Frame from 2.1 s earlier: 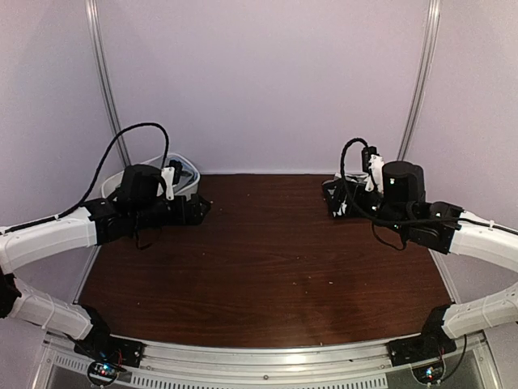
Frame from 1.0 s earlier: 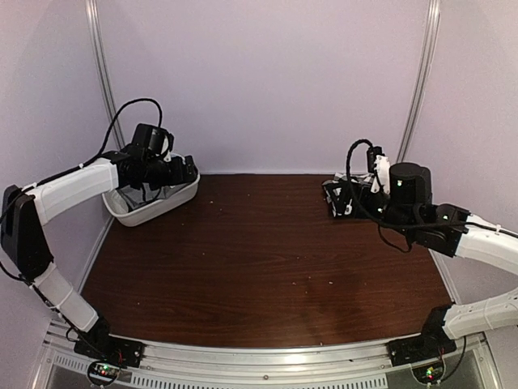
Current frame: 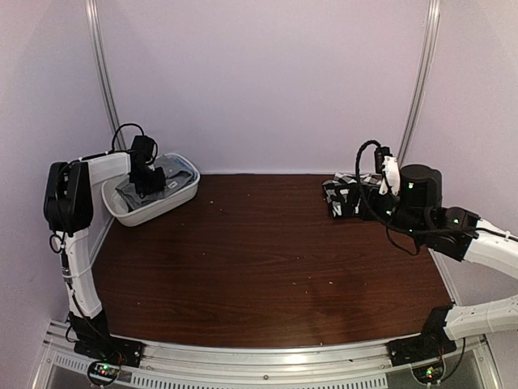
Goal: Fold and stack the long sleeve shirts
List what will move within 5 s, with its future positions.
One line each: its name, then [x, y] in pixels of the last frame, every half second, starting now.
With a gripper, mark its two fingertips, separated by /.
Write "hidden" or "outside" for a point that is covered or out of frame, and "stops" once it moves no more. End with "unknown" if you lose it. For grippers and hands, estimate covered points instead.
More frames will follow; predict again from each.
gray long sleeve shirt: [155, 185] [165, 175] [189, 171] [237, 198] [276, 241] [285, 290] [285, 290] [285, 290] [285, 290] [285, 290] [285, 282]
robot's left gripper: [155, 191]/[163, 189] [157, 165]/[157, 165] [193, 122]/[193, 122] [240, 57]/[241, 57] [254, 145]/[260, 143] [226, 186]/[244, 182] [210, 255]/[227, 253] [217, 270]/[231, 269] [222, 269]/[232, 268] [228, 269]/[228, 269] [220, 251]/[220, 251]
robot's right gripper: [336, 189]/[366, 191] [335, 190]/[365, 192] [331, 191]/[361, 192] [335, 169]/[365, 172] [325, 172]/[356, 174] [302, 230]/[330, 223] [279, 277]/[301, 264] [271, 290]/[290, 280] [270, 289]/[283, 282] [275, 288]/[281, 285] [303, 256]/[304, 256]

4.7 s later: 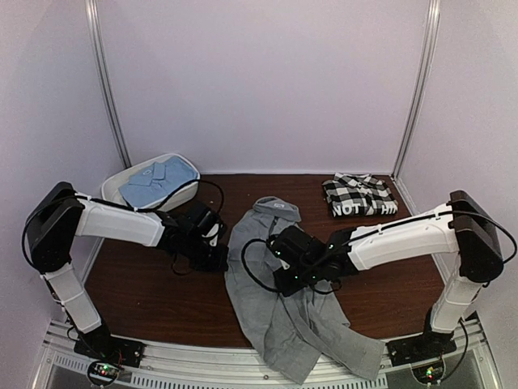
gray long sleeve shirt: [285, 289] [285, 276] [284, 257] [282, 255] [279, 253] [278, 252] [278, 252] [278, 252] [278, 252] [278, 256] [277, 259]
robot's left gripper: [226, 268]/[227, 268] [208, 236]/[208, 236] [169, 187]/[169, 187] [164, 191]/[164, 191] [163, 192]/[169, 193] [183, 198]/[197, 199] [213, 256]/[226, 254] [224, 264]/[234, 263] [220, 273]/[232, 270] [229, 275]/[229, 275] [201, 282]/[201, 282]
robot's right gripper: [281, 281]/[282, 281] [324, 236]/[324, 236] [362, 207]/[362, 207] [370, 197]/[371, 197] [365, 184]/[375, 182] [341, 208]/[359, 205] [329, 259]/[345, 258] [321, 263]/[333, 263] [320, 265]/[328, 266] [329, 266]/[329, 266] [349, 264]/[349, 264]

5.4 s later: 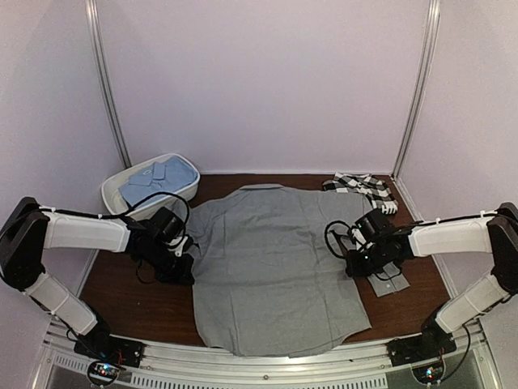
gray long sleeve shirt: [274, 263] [274, 264] [273, 264] [270, 263] [265, 263] [265, 263] [264, 263] [263, 262] [261, 261] [258, 261] [256, 262]
robot's left gripper: [192, 282]/[192, 282] [185, 273]/[191, 273] [199, 245]/[206, 244] [192, 233]/[199, 232] [194, 228]/[201, 227] [202, 206]/[209, 205] [208, 202]/[215, 201] [219, 202]/[225, 201] [247, 208]/[253, 208] [264, 214]/[271, 214] [271, 247]/[282, 247]
robot's right gripper: [348, 271]/[348, 271] [351, 273]/[358, 273] [355, 241]/[373, 244] [375, 243]/[393, 251] [384, 248]/[405, 261] [388, 264]/[406, 276] [383, 261]/[401, 270] [380, 260]/[384, 261] [374, 224]/[374, 224] [314, 215]/[315, 216] [288, 233]/[296, 235]

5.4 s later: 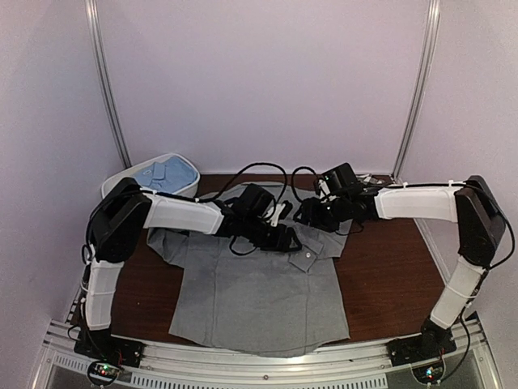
gray long sleeve shirt: [255, 263] [255, 263] [255, 263] [255, 263] [253, 261] [250, 261] [249, 260] [248, 259] [245, 258] [241, 257] [240, 257]
robot's left gripper: [287, 248]/[301, 248] [291, 250]/[306, 252] [293, 248]/[304, 249] [299, 247]/[299, 247] [292, 196]/[292, 196] [252, 186]/[252, 186] [243, 175]/[243, 175] [243, 163]/[243, 163] [223, 154]/[223, 153] [196, 152]/[196, 152] [190, 153]/[190, 153]
robot's right gripper: [294, 218]/[310, 223] [325, 219]/[346, 225] [339, 235]/[361, 238] [345, 247]/[367, 250] [344, 265]/[365, 267] [338, 295]/[356, 295] [339, 323]/[352, 322] [345, 330]/[349, 330] [330, 317]/[331, 317] [315, 321]/[316, 321] [296, 323]/[298, 322]

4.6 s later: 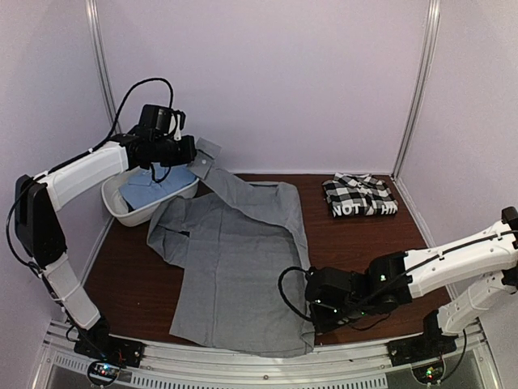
robot's left gripper: [194, 153]/[195, 153] [190, 153]/[190, 153] [186, 151]/[186, 151] [181, 147]/[181, 147] [189, 156]/[189, 156] [193, 163]/[194, 163] [185, 164]/[185, 164] [179, 165]/[180, 164] [180, 166]/[180, 166] [185, 167]/[185, 167] [210, 180]/[210, 180]
robot's right gripper: [313, 321]/[314, 321] [294, 324]/[296, 323] [286, 328]/[288, 327] [281, 332]/[283, 331] [273, 315]/[290, 308] [302, 248]/[316, 250] [291, 244]/[297, 247] [286, 234]/[291, 237] [288, 214]/[292, 217] [287, 198]/[291, 201] [287, 192]/[291, 197]

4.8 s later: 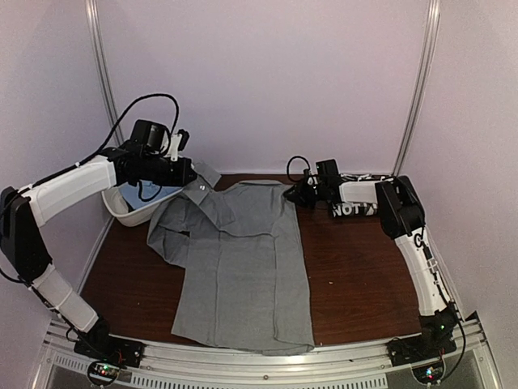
robot's left gripper: [196, 176]/[196, 176] [240, 197]/[240, 197] [277, 246]/[278, 246] [274, 264]/[283, 264] [259, 251]/[270, 250] [253, 250]/[264, 250] [248, 252]/[260, 251] [245, 251]/[256, 250] [245, 253]/[256, 252] [239, 262]/[249, 261] [238, 263]/[248, 262]
robot's right gripper: [286, 194]/[290, 198] [289, 189]/[294, 195] [296, 184]/[305, 191] [306, 232]/[319, 235] [298, 269]/[312, 267] [287, 279]/[299, 275] [290, 286]/[293, 285] [295, 293]/[296, 293] [296, 298]/[304, 298] [298, 305]/[301, 305] [300, 306]/[306, 306]

